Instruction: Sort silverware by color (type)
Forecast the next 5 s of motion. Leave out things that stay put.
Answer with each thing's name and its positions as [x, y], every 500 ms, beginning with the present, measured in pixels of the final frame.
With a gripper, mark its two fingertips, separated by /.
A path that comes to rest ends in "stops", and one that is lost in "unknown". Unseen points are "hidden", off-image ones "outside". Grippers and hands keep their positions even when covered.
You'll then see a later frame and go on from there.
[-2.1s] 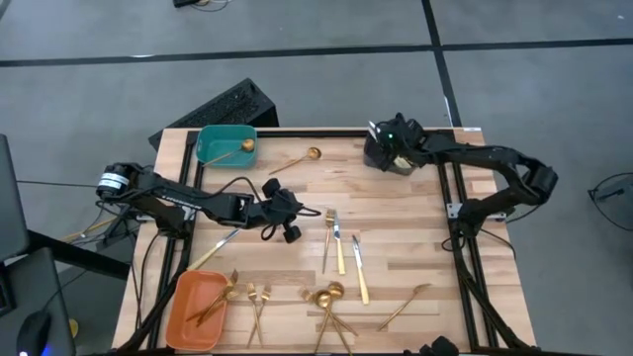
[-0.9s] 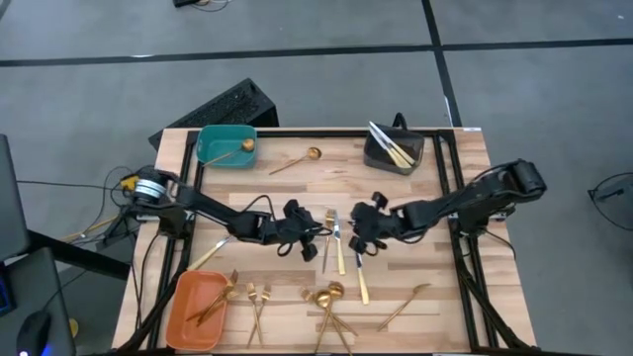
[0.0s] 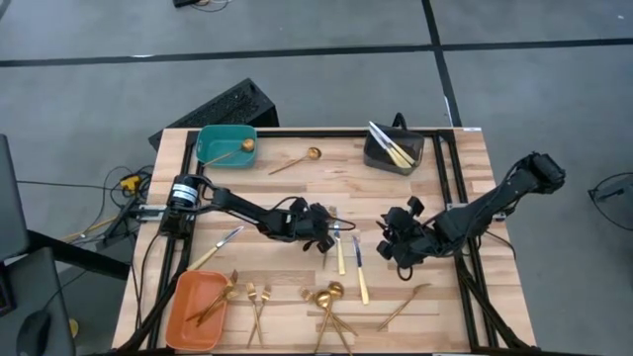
gold fork: [328, 236] [329, 236] [329, 232] [315, 231] [265, 249] [228, 274] [225, 277] stops
gold-handled knife: [361, 270] [361, 270] [361, 270] [361, 270] [361, 270] [361, 270] [361, 270] [361, 270] [361, 270] [361, 270] [355, 251]
robot's left gripper: [325, 219]/[327, 222] [329, 214]/[333, 221] [329, 219]/[335, 227] [317, 225]/[317, 225] [268, 244]/[268, 244] [238, 270]/[238, 271] [234, 271]/[235, 272] [232, 270]/[235, 278] [246, 257]/[249, 265] [281, 254]/[284, 263] [291, 244]/[294, 252]
robot's right gripper: [377, 221]/[381, 215] [379, 220]/[384, 214] [378, 222]/[383, 216] [376, 218]/[382, 212] [365, 226]/[371, 221] [365, 226]/[371, 221] [362, 226]/[368, 220] [362, 234]/[369, 226] [397, 285]/[399, 276] [413, 301]/[414, 292] [409, 294]/[409, 288]

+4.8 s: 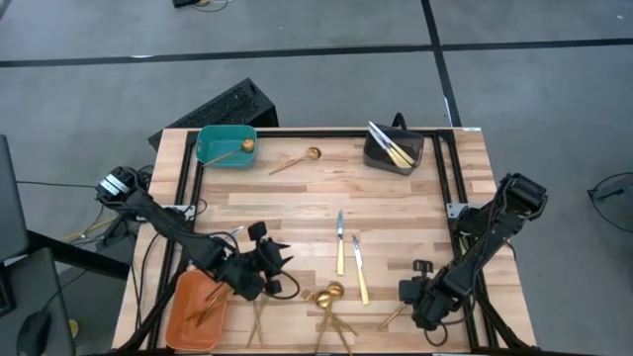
gold fork: [405, 306] [395, 287] [396, 280] [397, 275] stops
gold spoon: [298, 160] [298, 160] [298, 160] [298, 160] [298, 160] [298, 161] [288, 160] [251, 145] [228, 142] [226, 148] [228, 149]
gold-handled knife: [361, 270] [347, 222] [347, 215] [346, 209] stops
robot's left gripper: [291, 247]/[293, 256] [287, 244]/[290, 253] [276, 224]/[280, 232] [296, 177]/[300, 185] [304, 157]/[306, 163] [303, 155]/[306, 161] [294, 161]/[294, 161] [270, 140]/[270, 140] [235, 140]/[235, 140] [236, 140]/[238, 145] [239, 150]/[243, 156]
robot's right gripper: [414, 301]/[414, 292] [406, 286]/[406, 285] [393, 273]/[396, 261] [375, 233]/[382, 222] [377, 188]/[385, 181] [368, 176]/[375, 169] [365, 182]/[372, 174] [364, 184]/[371, 176] [360, 186]/[366, 178] [358, 198]/[364, 190] [361, 198]/[368, 190]

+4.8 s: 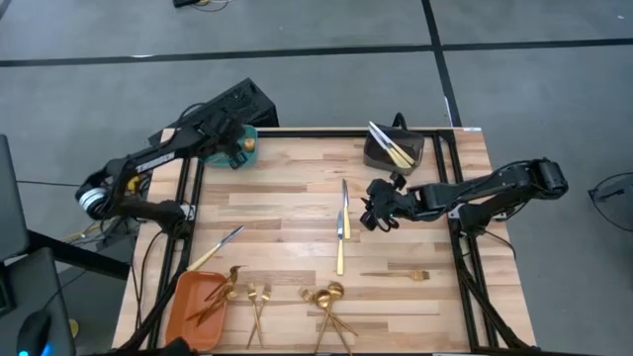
gold-handled knife: [346, 209] [346, 209] [346, 209] [346, 209] [347, 206] [350, 209] [353, 212] [358, 209] stops
gold-handled knife: [340, 242] [340, 242] [340, 242] [340, 242] hidden hidden [372, 238] stops
robot's left gripper: [230, 136]/[236, 143] [252, 181]/[255, 186] [274, 204]/[277, 210] [275, 213]/[277, 219] [273, 210]/[276, 215] [273, 210]/[276, 215] [272, 208]/[275, 213] [272, 207]/[275, 213] [272, 207]/[276, 212] [288, 216]/[290, 221] [295, 215]/[297, 221]
robot's right gripper: [361, 200]/[368, 191] [361, 199]/[368, 191] [347, 210]/[355, 205] [341, 221]/[349, 215] [353, 218]/[358, 214] [361, 220]/[364, 217] [356, 221]/[362, 214] [361, 218]/[362, 217] [372, 179]/[372, 179] [373, 201]/[376, 196] [372, 219]/[375, 213]

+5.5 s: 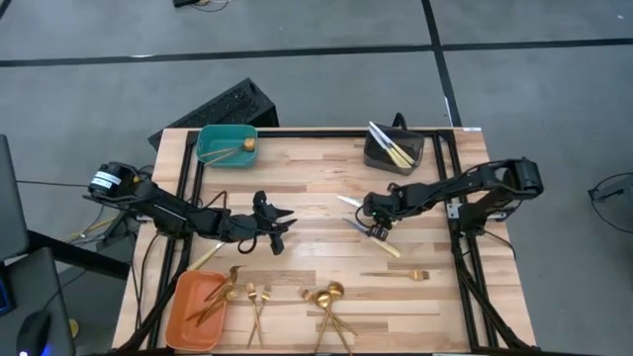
gold-handled knife: [365, 209] [375, 177] [387, 152] [390, 146] stops
robot's left gripper: [294, 213]/[297, 219] [295, 212]/[298, 218] [292, 204]/[295, 211] [292, 200]/[295, 207] [292, 196]/[295, 203] [293, 203]/[296, 209] [294, 210]/[296, 217] stops
robot's right gripper: [376, 215]/[378, 212] [384, 187]/[386, 183] [395, 163]/[397, 159] [402, 145]/[407, 139] [383, 161]/[389, 154] [373, 196]/[375, 190] [379, 225]/[381, 220] [379, 225]/[381, 221] [376, 228]/[377, 223] [377, 224]/[379, 219] [378, 214]/[381, 209]

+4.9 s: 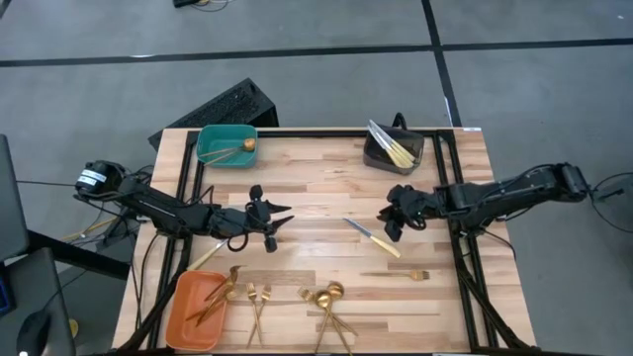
gold-handled knife: [372, 238] [372, 238] [372, 238] [372, 238] [372, 236] [376, 222] [384, 171] [388, 149] stops
robot's left gripper: [292, 209]/[294, 216] [266, 197]/[267, 202] [265, 204]/[266, 207] [273, 212]/[274, 215] [274, 213]/[275, 216] [277, 212]/[278, 216] [278, 214]/[279, 217] [276, 215]/[277, 218] [275, 207]/[276, 210] [273, 218]/[274, 221] [272, 224]/[273, 227]
robot's right gripper: [377, 218]/[380, 213] [383, 209]/[384, 203] [383, 229]/[383, 222] [378, 238]/[381, 232] [379, 246]/[383, 237] [387, 230]/[388, 227] [391, 167]/[393, 164] [400, 147]/[407, 138] [408, 140]/[423, 129] [375, 206]/[385, 193] [394, 275]/[398, 258]

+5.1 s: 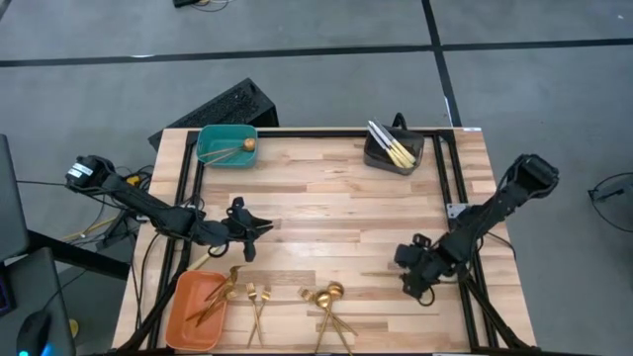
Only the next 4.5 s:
gold fork: [397, 275] [401, 264] [355, 221] [330, 224] [330, 223] [329, 222] [328, 222] [322, 224] [293, 233] [256, 254]
robot's left gripper: [273, 224]/[274, 227] [274, 218]/[275, 221] [284, 218]/[286, 224] [321, 222]/[321, 236] [319, 228]/[320, 235] [323, 226]/[322, 232] [334, 220]/[332, 224] [326, 221]/[326, 221] [292, 228]/[292, 228] [246, 264]/[246, 265]
robot's right gripper: [400, 279]/[403, 263] [409, 267]/[410, 263] [361, 228]/[362, 228] [334, 229]/[334, 228] [337, 230]/[337, 229] [337, 235]/[338, 234] [337, 236]/[338, 235] [331, 232]/[333, 227] [346, 224]/[350, 211] [349, 225]/[355, 213]

